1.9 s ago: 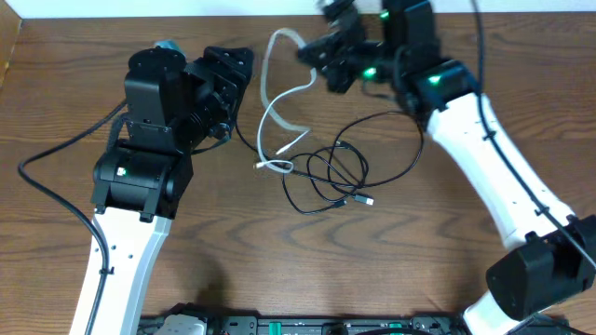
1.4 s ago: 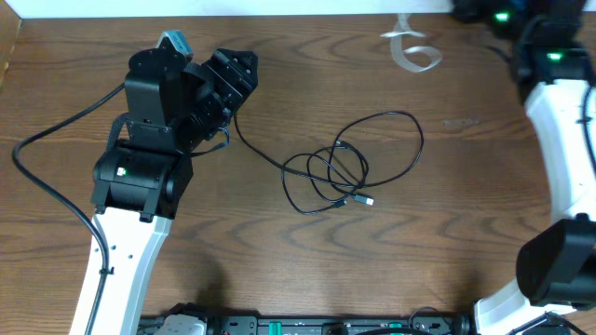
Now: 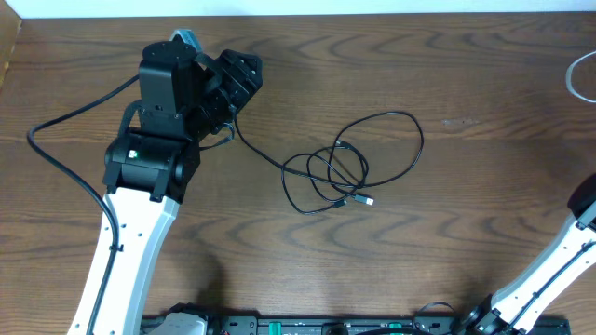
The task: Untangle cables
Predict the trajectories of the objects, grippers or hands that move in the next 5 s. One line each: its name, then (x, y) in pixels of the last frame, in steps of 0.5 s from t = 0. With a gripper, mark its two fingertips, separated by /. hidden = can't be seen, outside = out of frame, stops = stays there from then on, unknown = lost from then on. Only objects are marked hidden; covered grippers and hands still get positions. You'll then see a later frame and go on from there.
black cable: (326, 177) (326, 177) (326, 177) (326, 177) (326, 176) (327, 168) (330, 142) (316, 115) (287, 104) (281, 104) (278, 103)
robot's left gripper: (240, 83)/(259, 60) (240, 83)/(260, 61) (238, 102)/(265, 89) (291, 144)/(314, 132) (316, 161)/(336, 149) (328, 151)/(329, 151) (329, 69)/(331, 69) (303, 20)/(304, 19) outside (266, 1)/(267, 0) (267, 10)/(269, 10)
robot's right gripper: outside outside (493, 15)/(532, 31) (443, 34)/(488, 41) (446, 35)/(492, 42) (445, 36)/(490, 43) (386, 58)/(427, 58) (363, 70)/(398, 67) (345, 79)/(360, 67) (328, 113)/(323, 85) (303, 128)/(293, 97)

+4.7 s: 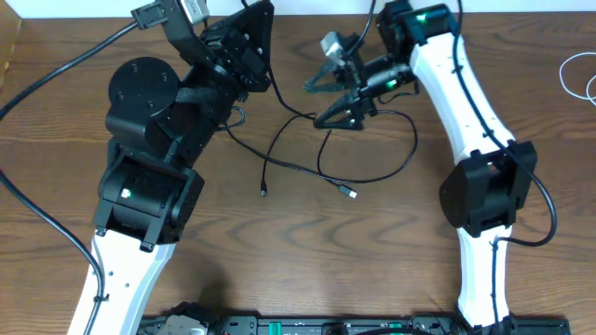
black cable with silver plug: (339, 149) (339, 149) (339, 149) (339, 149) (345, 144) (354, 136) stops
black cable: (279, 104) (278, 102) (275, 100) (282, 96) (348, 96) (453, 97) (519, 89) hidden hidden hidden (582, 160)
robot's left gripper: (267, 5)/(268, 5) (267, 10)/(269, 10) (267, 13)/(269, 13) (268, 23)/(270, 22) (263, 56)/(281, 48) (260, 63)/(279, 54) (263, 67)/(282, 58) (263, 67)/(282, 59) (263, 67)/(282, 59) (263, 67)/(282, 58) (255, 80)/(275, 71)
robot's right gripper: (315, 123)/(306, 91) (295, 112)/(294, 111) (295, 127)/(286, 102) (273, 101)/(273, 101) outside outside outside outside outside outside outside

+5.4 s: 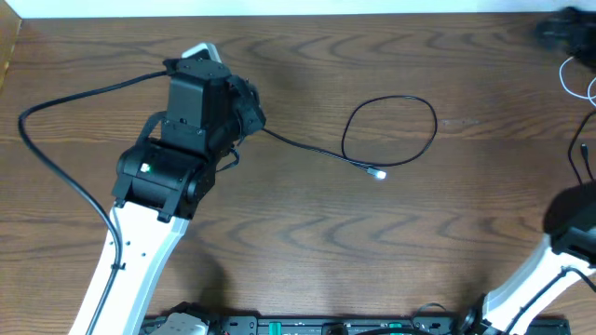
black cable with silver plug: (356, 133) (356, 133) (356, 133) (356, 133) (356, 133) (362, 134) (373, 135) (383, 136) (390, 143) (396, 153) (401, 162)
robot's left gripper: (233, 103)/(255, 94) (180, 123)/(202, 107) (175, 130)/(198, 113) stops
robot's right gripper: (521, 29)/(559, 43) (370, 64)/(405, 48) (296, 136)/(311, 108) (300, 156)/(308, 143) (306, 155)/(313, 143) (309, 154)/(314, 146) (312, 148)/(312, 148) (334, 109)/(334, 109) (372, 108)/(372, 108) (367, 108)/(385, 114) (381, 119)/(416, 117)

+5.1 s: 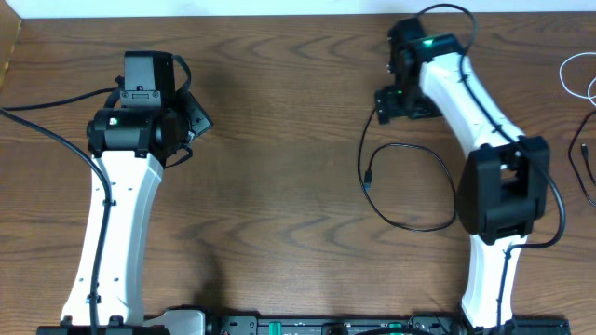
black cable with silver plug: (402, 164) (402, 164) (401, 163) (397, 147) (392, 105) (354, 99) (343, 99) (343, 99) (349, 90) (365, 70) (518, 63)
robot's right gripper: (386, 121)/(423, 116) (410, 161)/(435, 146) (421, 153)/(423, 151) (435, 127)/(435, 127) (416, 60)/(416, 60) (351, 80)/(385, 71) (310, 111)/(333, 100) (304, 155)/(315, 143) (312, 151)/(312, 151) (374, 36)/(374, 36) outside

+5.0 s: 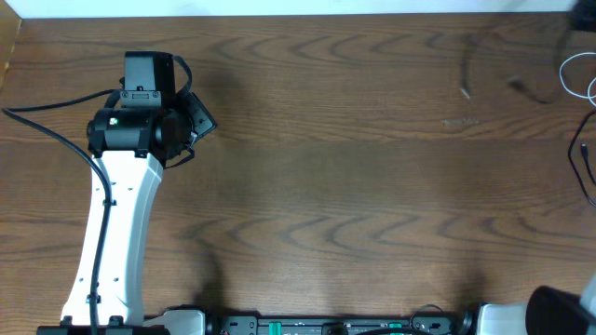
black cable with silver plug: (518, 63) (561, 118) (589, 148) (587, 145) stops
robot's left gripper: (184, 132)/(206, 117) (184, 132)/(206, 117) (184, 132)/(206, 116) (184, 132)/(206, 116) (184, 132)/(206, 116) (175, 126)/(214, 105) stops
robot's right gripper: outside outside outside outside outside (524, 24)/(572, 25) (445, 83)/(494, 74) (443, 91)/(493, 82) (447, 97)/(499, 87) (462, 123)/(527, 104) (443, 175)/(501, 159)

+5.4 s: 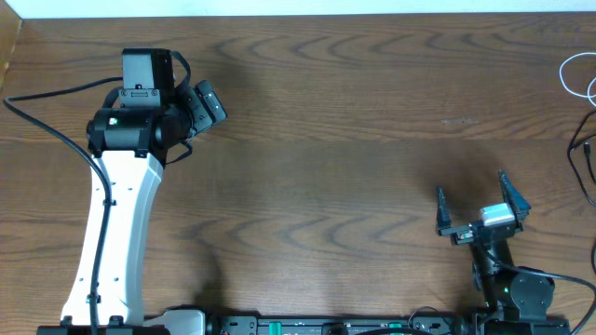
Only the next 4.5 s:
robot's left gripper: (173, 127)/(216, 104) (173, 127)/(216, 104) (173, 127)/(216, 104) (169, 127)/(213, 105) (154, 154)/(199, 139) (162, 187)/(207, 177) (162, 193)/(209, 185) stops
robot's right gripper: (437, 186)/(493, 172) (432, 193)/(484, 180) stops

